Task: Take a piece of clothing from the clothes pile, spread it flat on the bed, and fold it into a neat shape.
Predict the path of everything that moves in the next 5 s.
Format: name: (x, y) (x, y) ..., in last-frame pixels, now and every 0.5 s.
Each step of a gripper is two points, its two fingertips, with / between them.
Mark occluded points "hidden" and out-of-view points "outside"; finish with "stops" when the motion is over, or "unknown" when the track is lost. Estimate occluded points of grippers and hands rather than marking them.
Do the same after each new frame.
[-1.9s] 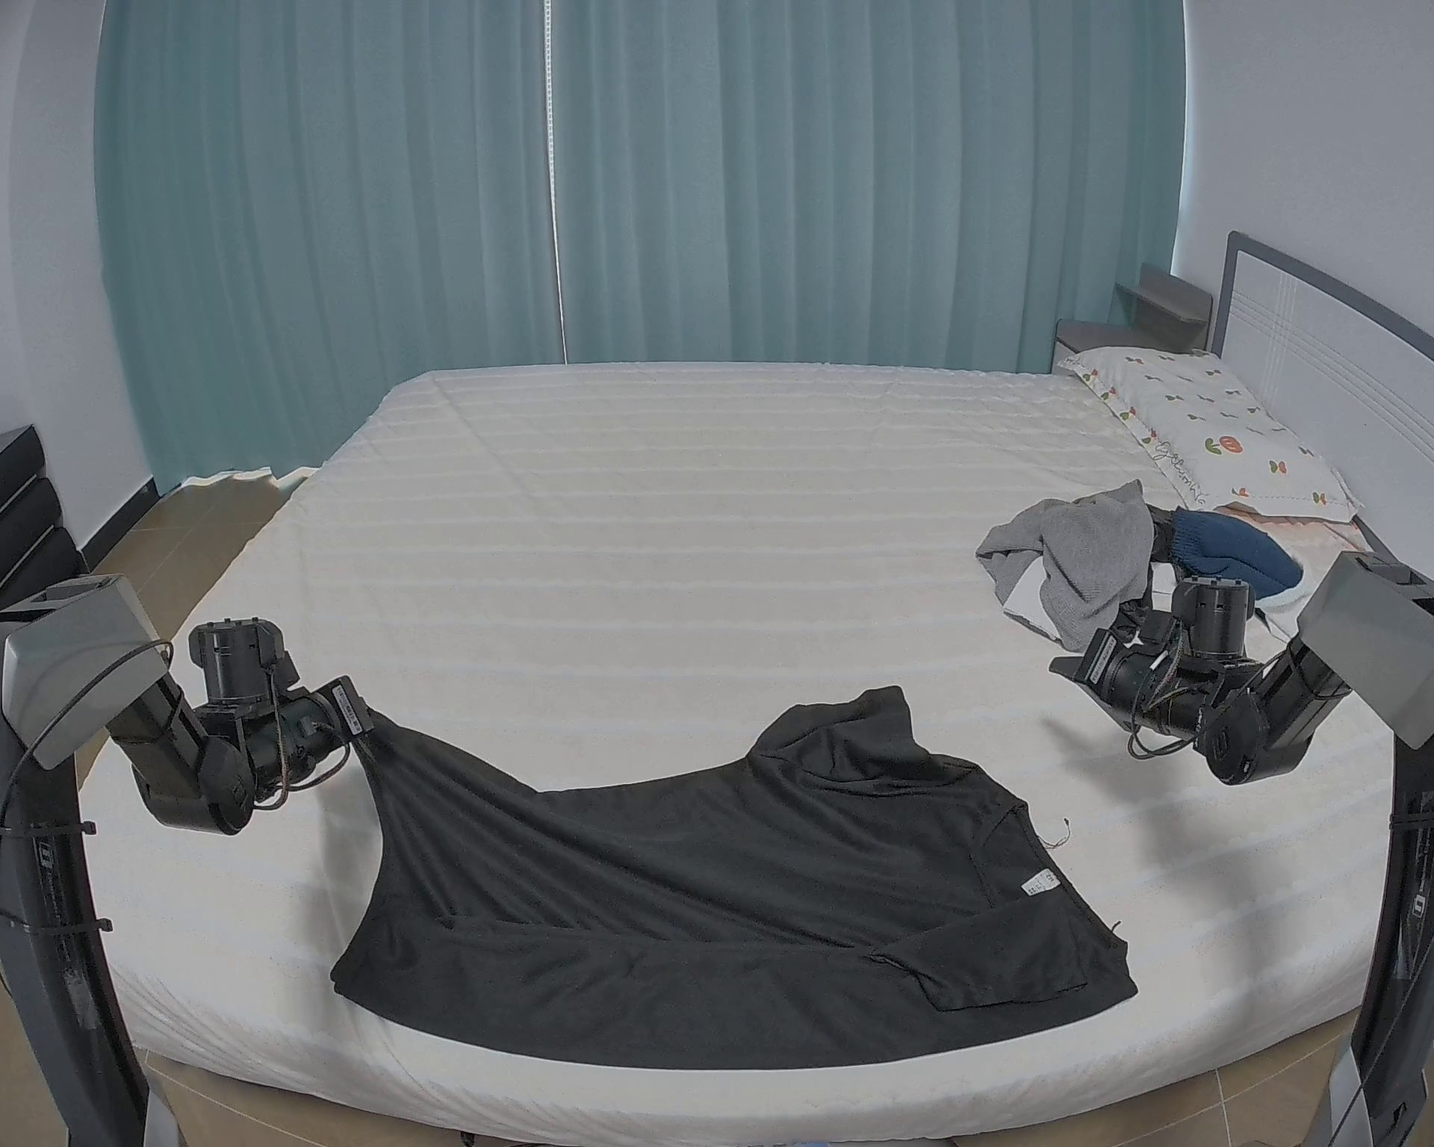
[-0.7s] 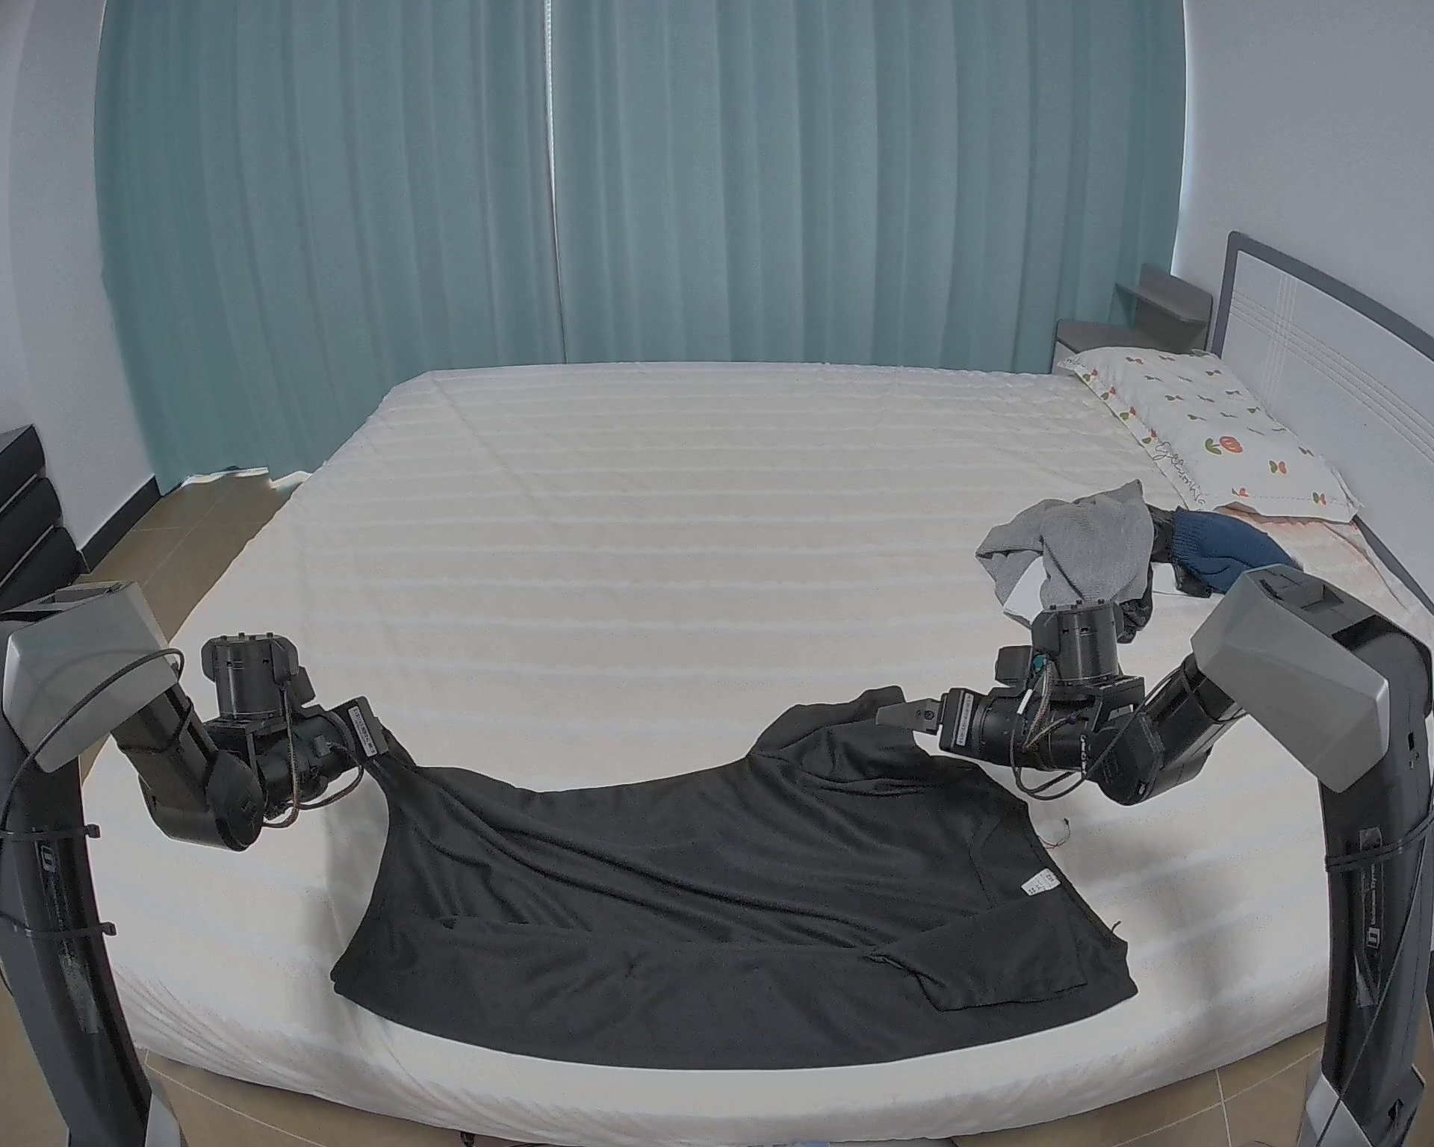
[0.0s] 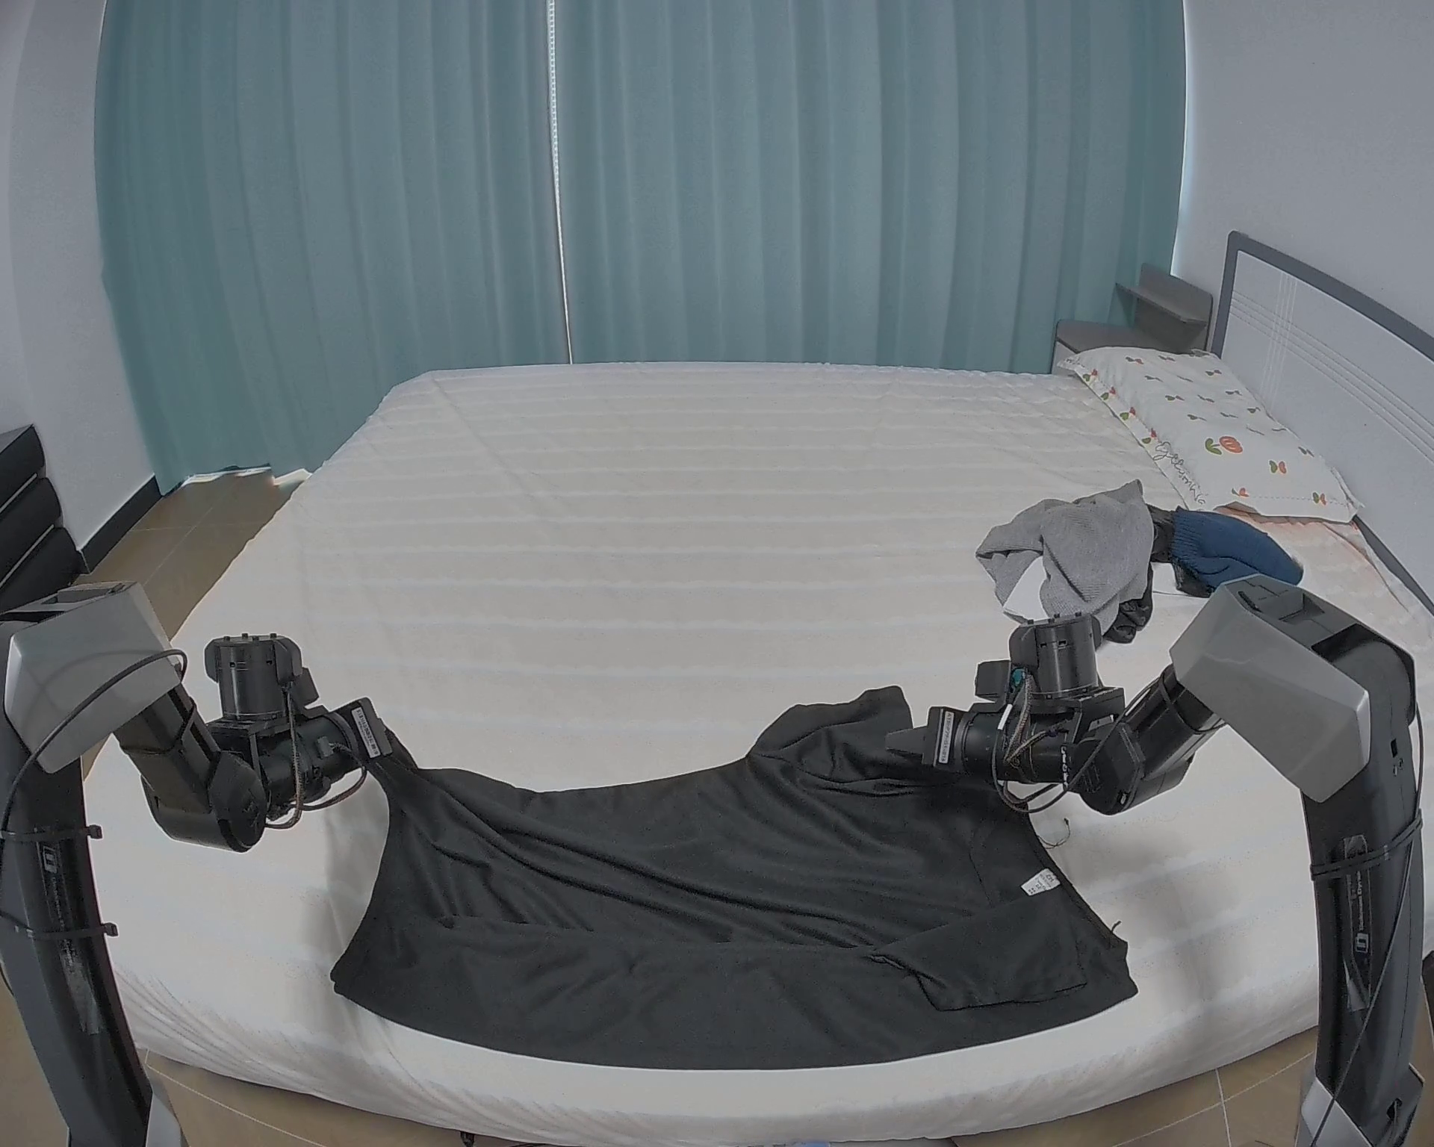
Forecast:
black T-shirt: (733, 903) (733, 901) (727, 871) (723, 853) (720, 853) (722, 851) (724, 849) (726, 851) (726, 868) (726, 906) (726, 916)
robot's left gripper: (375, 729)/(380, 727) (374, 720)/(378, 718) (372, 685)/(377, 683) (351, 670)/(355, 668) (356, 684)/(360, 682) (366, 697)/(370, 695) (359, 685)/(364, 683) (368, 679)/(372, 677) (362, 714)/(366, 712) (363, 792)/(368, 792) (361, 851)/(397, 847)
robot's right gripper: (898, 730)/(912, 733) (936, 695)/(939, 697) (984, 636)/(987, 638) (996, 603)/(999, 605) (994, 636)/(997, 638) (981, 648)/(984, 651) (1017, 613)/(1019, 615) (1025, 616)/(1028, 619) (1032, 674)/(1035, 677) (1043, 792)/(1047, 794) (1024, 841)/(1039, 847)

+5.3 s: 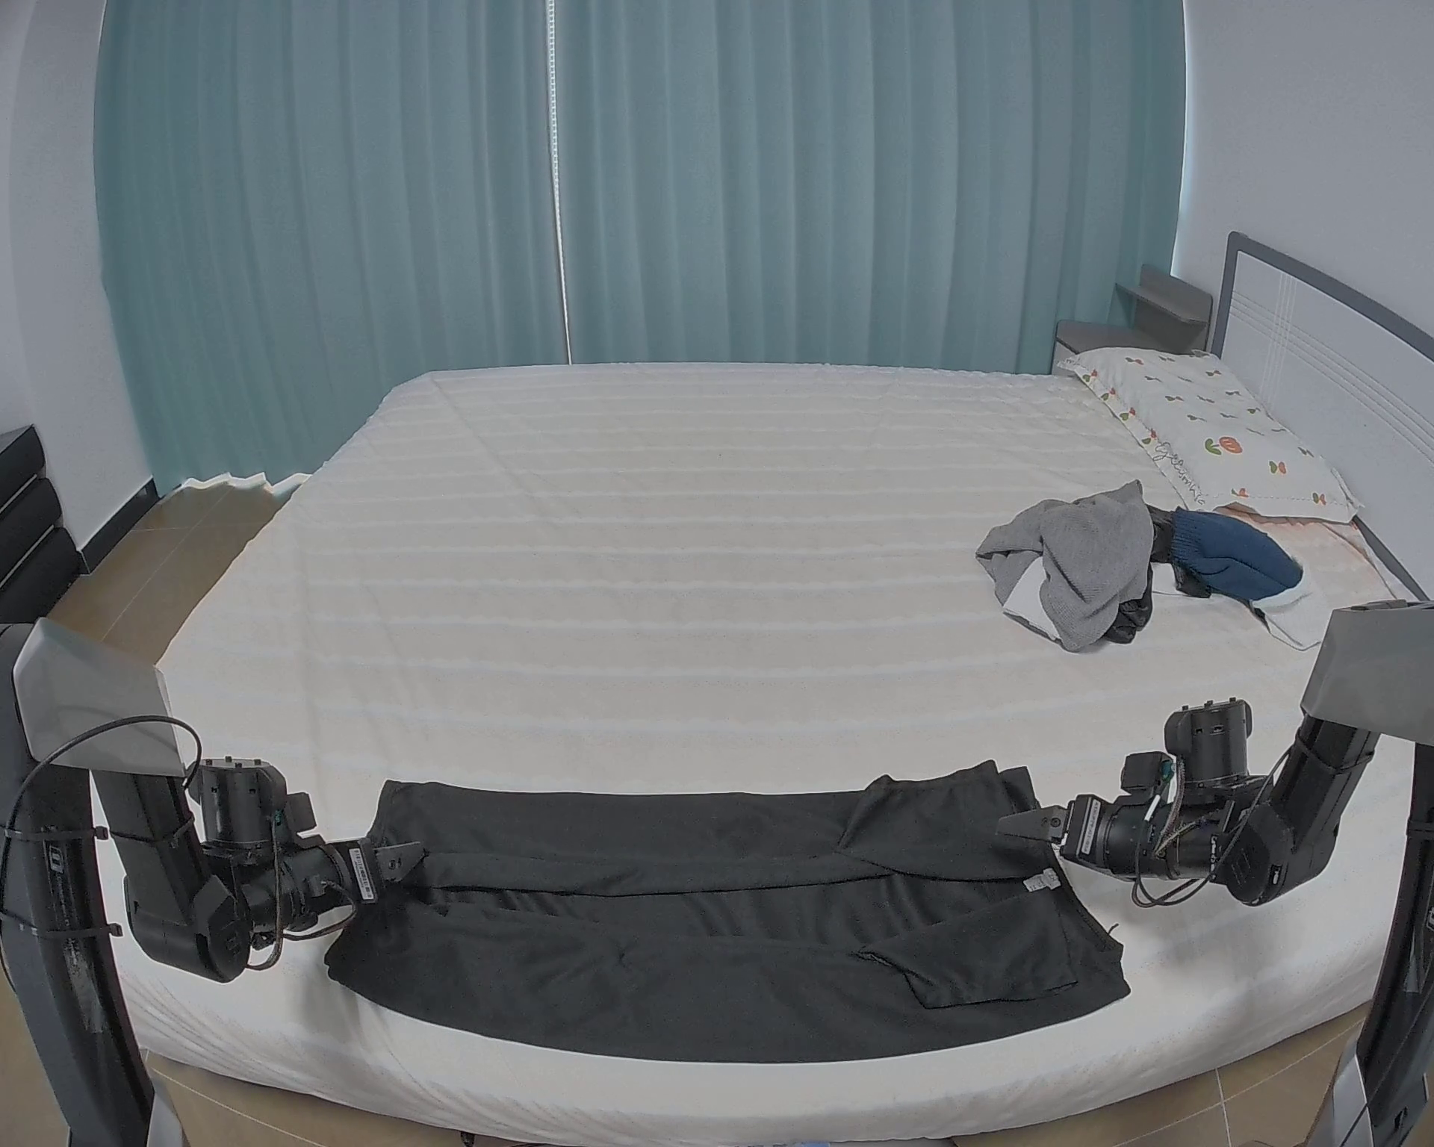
black T-shirt: (726, 916) (726, 916) (726, 916) (726, 916) (726, 916) (726, 916) (726, 914) (726, 910) (726, 883) (726, 863) (726, 863)
robot's left gripper: (334, 856)/(414, 846) (332, 811)/(400, 771) (373, 806)/(428, 748) (386, 797)/(390, 793) (381, 791)/(385, 788) (357, 821)/(412, 760) (345, 804)/(398, 740) (337, 821)/(390, 754) (357, 843)/(410, 774) (381, 824)/(429, 762) (391, 782)/(394, 778)
robot's right gripper: (1008, 811)/(1069, 837) (1017, 739)/(1064, 796) (1016, 729)/(1055, 793) (1021, 737)/(1060, 801) (1015, 729)/(1055, 792) (1018, 732)/(1059, 795) (1030, 722)/(1070, 786) (1036, 723)/(1072, 799) (1011, 735)/(1049, 814) (994, 743)/(1034, 821) (977, 715)/(1013, 802)

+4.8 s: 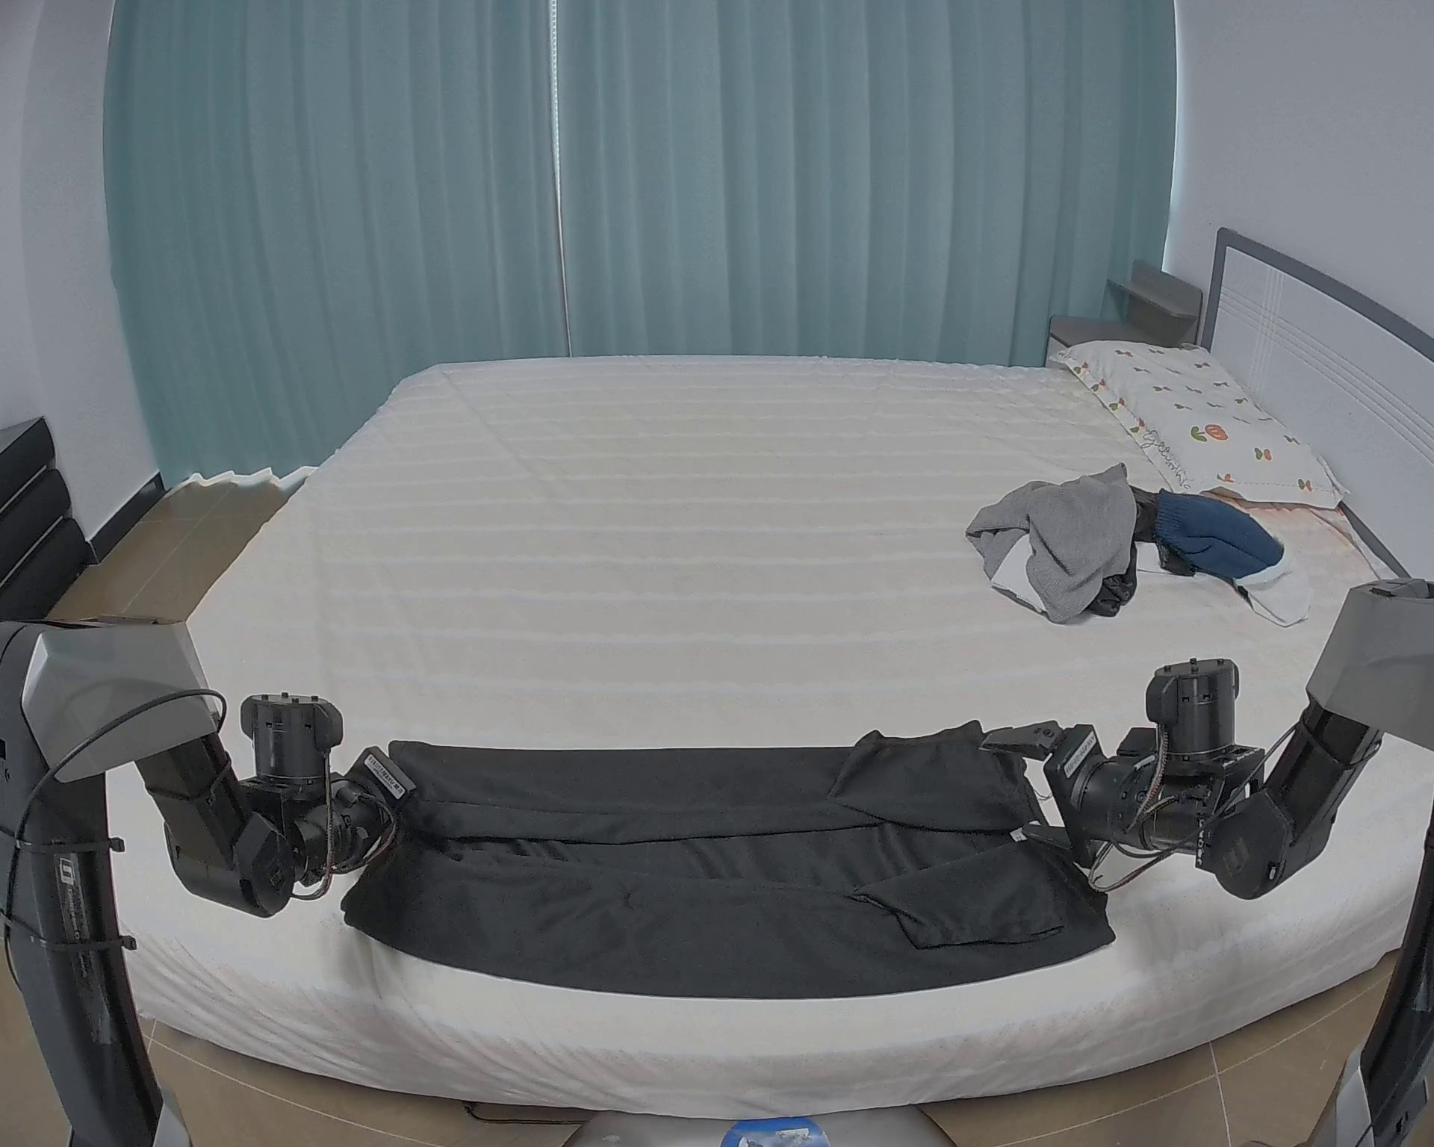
black T-shirt: (726, 863) (726, 863) (726, 863) (726, 863) (724, 856) (716, 829) (714, 823) (721, 845) (726, 872) stops
robot's left gripper: (399, 795)/(402, 790) (388, 765)/(391, 762) (385, 760)/(388, 756) (386, 761)/(389, 757) (383, 741)/(386, 737) (379, 662)/(382, 659) (370, 657)/(373, 654) (360, 723)/(364, 720) (360, 817)/(364, 815) (352, 847)/(381, 832) (325, 820)/(396, 769)
robot's right gripper: (992, 727)/(1027, 813) (952, 739)/(994, 825) (925, 749)/(973, 831) (940, 768)/(960, 802) (967, 741)/(970, 746) (982, 641)/(984, 646) (972, 634)/(975, 638) (983, 705)/(986, 709) (990, 800)/(993, 803) (965, 798)/(1003, 829) (982, 729)/(1040, 788)

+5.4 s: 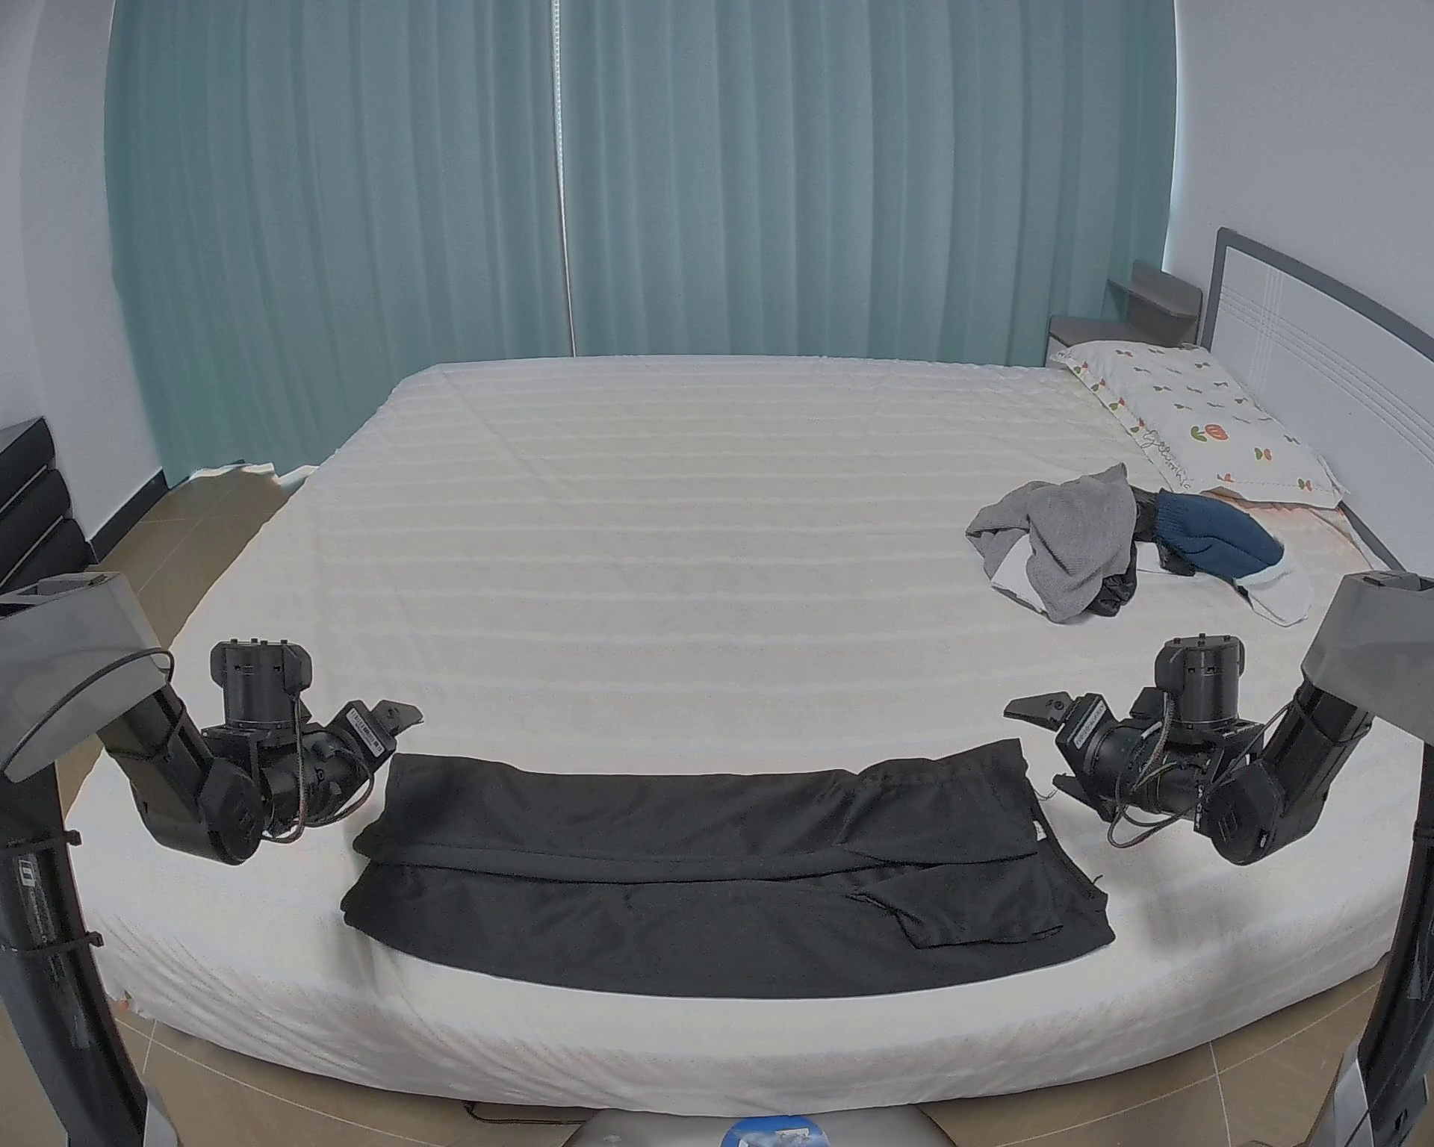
robot's left gripper: (360, 780)/(420, 717) (391, 773)/(427, 735) (389, 764)/(392, 760) (390, 765)/(393, 762) (389, 769)/(392, 766) (389, 769)/(392, 765) (382, 780)/(403, 752) (358, 791)/(406, 723) (354, 798)/(403, 730) stops
robot's right gripper: (1016, 697)/(1059, 768) (1023, 699)/(1062, 771) (1020, 701)/(1058, 771) (1006, 717)/(1044, 786) (1020, 753)/(1025, 762) (1038, 753)/(1040, 757) (1003, 739)/(1043, 806) (992, 754)/(1026, 806) (1023, 791)/(1026, 795) (1035, 791)/(1038, 794) (1044, 793)/(1046, 796)

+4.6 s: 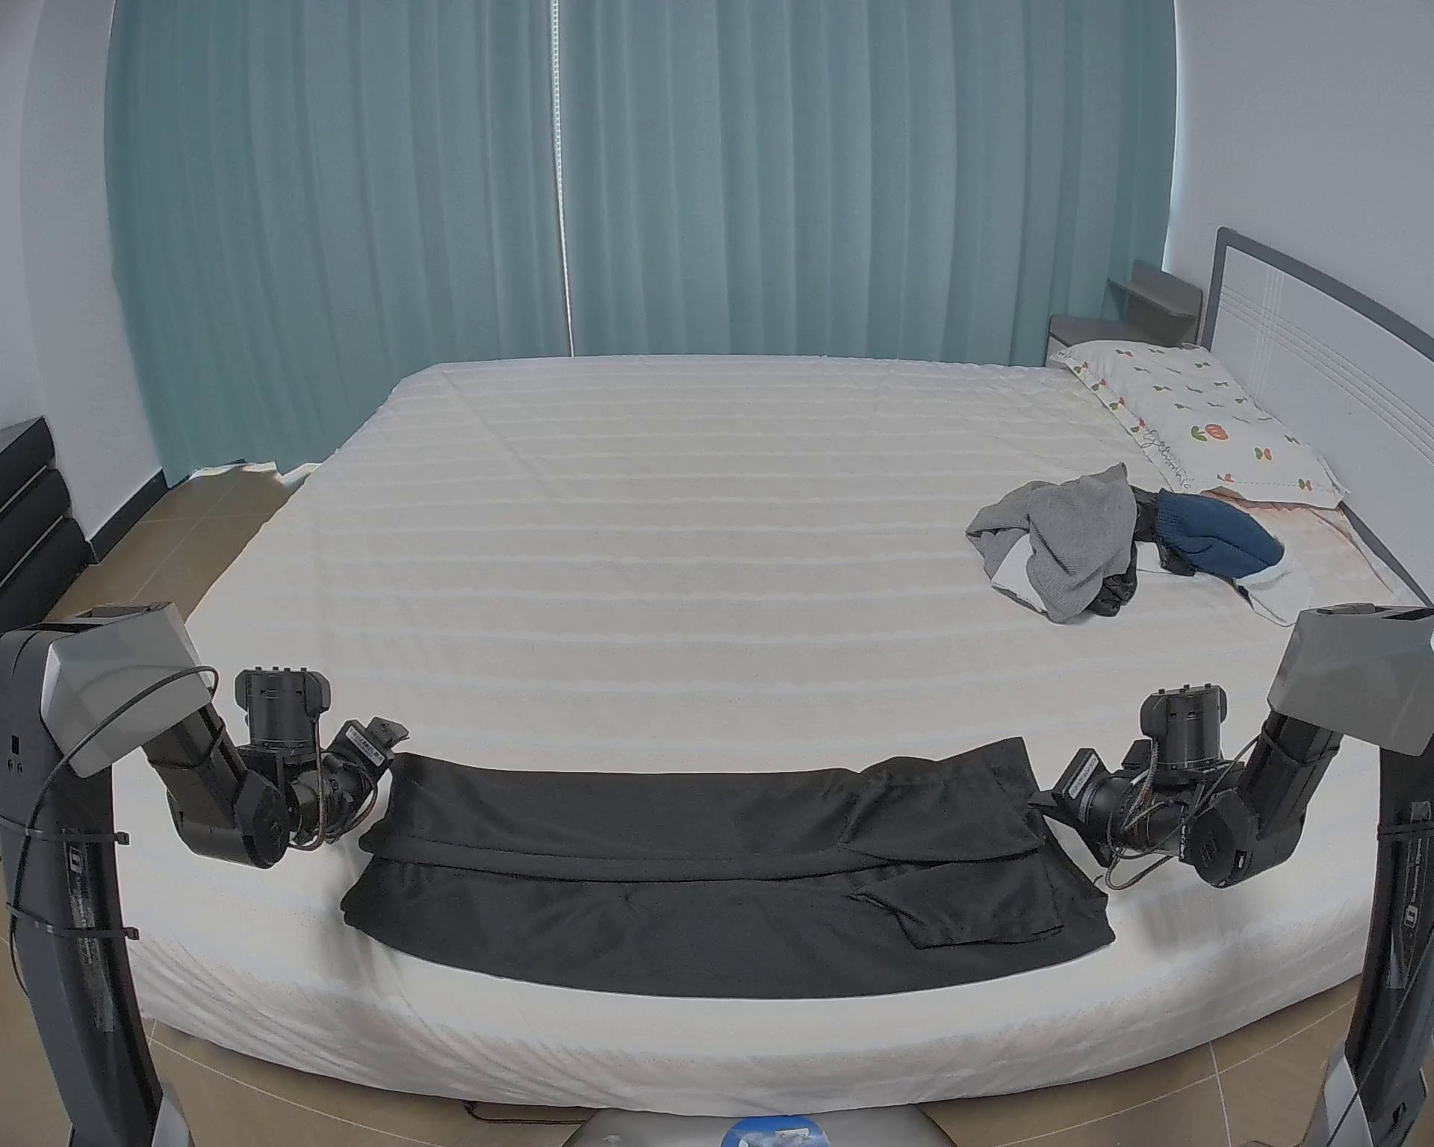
black T-shirt: (728, 874) (728, 874) (729, 873) (730, 871) (728, 871) (728, 871) (728, 862) (728, 847) stops
robot's left gripper: (353, 804)/(402, 736) (355, 800)/(404, 732) (378, 788)/(429, 720) (399, 751)/(402, 747) (389, 751)/(392, 747) (364, 785)/(413, 716) (361, 806)/(411, 734) (367, 817)/(419, 745) (395, 801)/(410, 782) (393, 799)/(396, 796) (389, 797)/(393, 794)
robot's right gripper: (1036, 791)/(1039, 795) (1044, 793)/(1046, 797) (1043, 793)/(1046, 797) (1041, 797)/(1044, 800) (1041, 797)/(1043, 801) (1036, 793)/(1046, 806) (1035, 745)/(1079, 812) stops

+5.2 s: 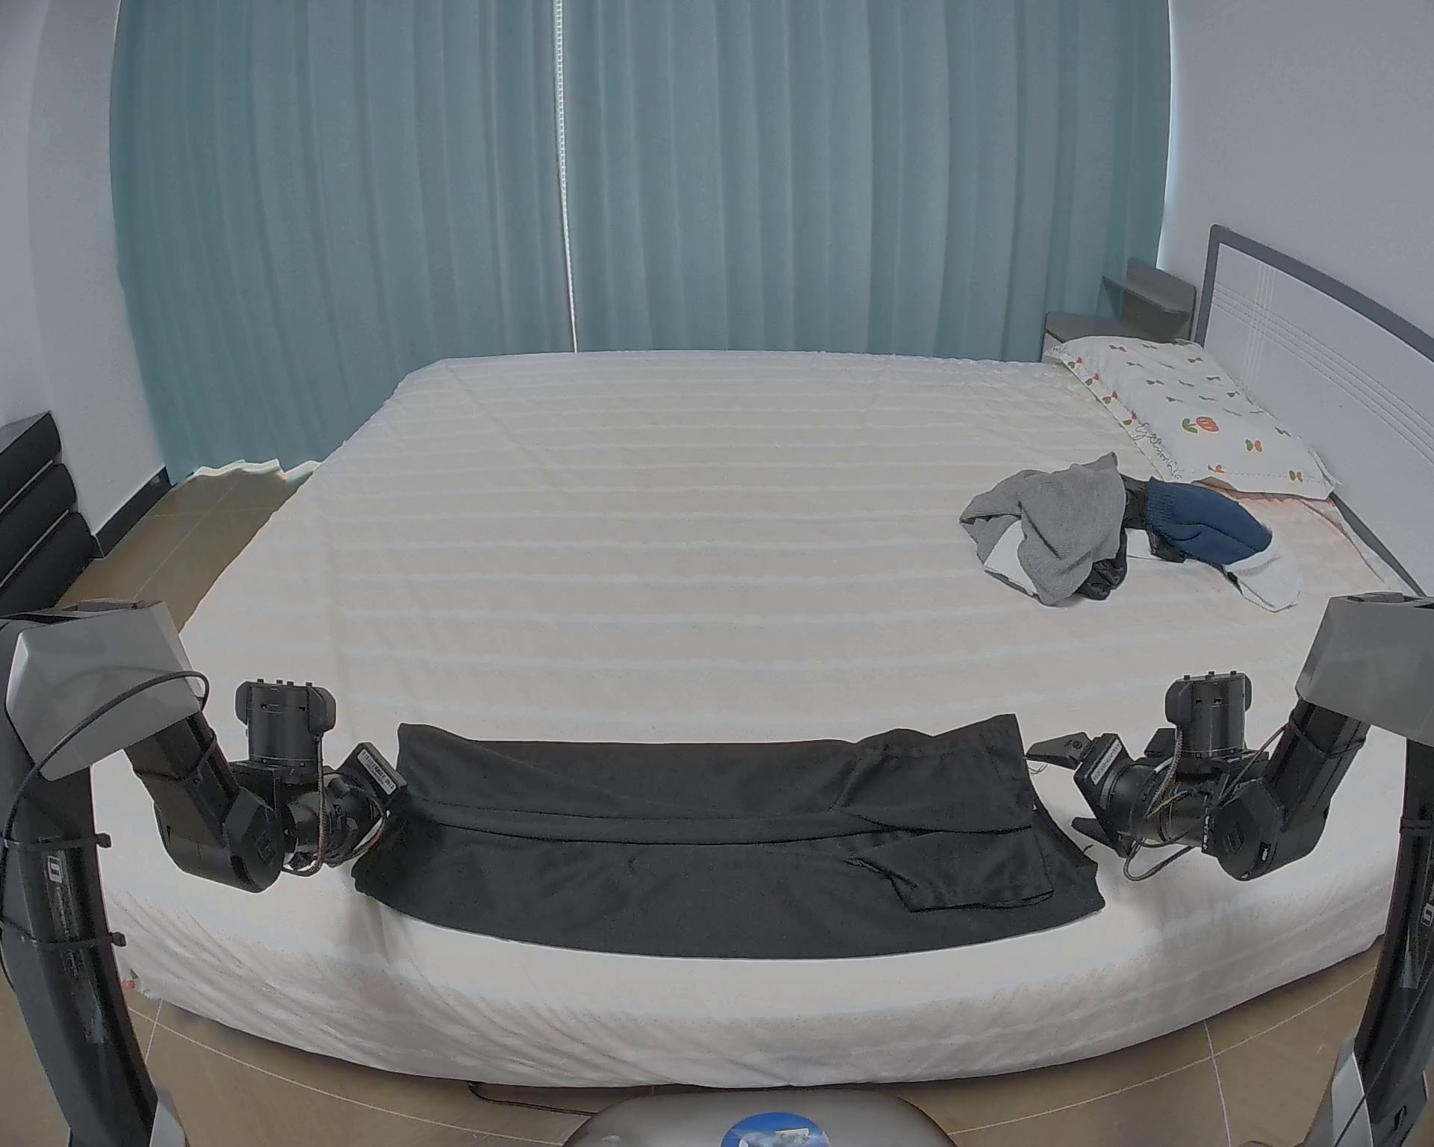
black T-shirt: (728, 840) (728, 840) (728, 821) (728, 807) (725, 809) (724, 809) (724, 832) (724, 838) (724, 817) stops
robot's left gripper: (380, 806)/(401, 781) (345, 840)/(401, 768) (349, 854)/(405, 783) (377, 845)/(392, 827) (372, 861)/(376, 857) (338, 855)/(396, 791) (334, 829)/(386, 757) (341, 839)/(393, 768) (352, 850)/(403, 780) stops
robot's right gripper: (1034, 744)/(1077, 812) (1035, 745)/(1078, 813) (1034, 747)/(1077, 814) (1032, 747)/(1075, 814) (1033, 748)/(1076, 815) (1033, 746)/(1076, 814) (1042, 721)/(1083, 792) (988, 765)/(1030, 846) (950, 804)/(995, 885) (943, 784)/(984, 863) (942, 788)/(983, 864)

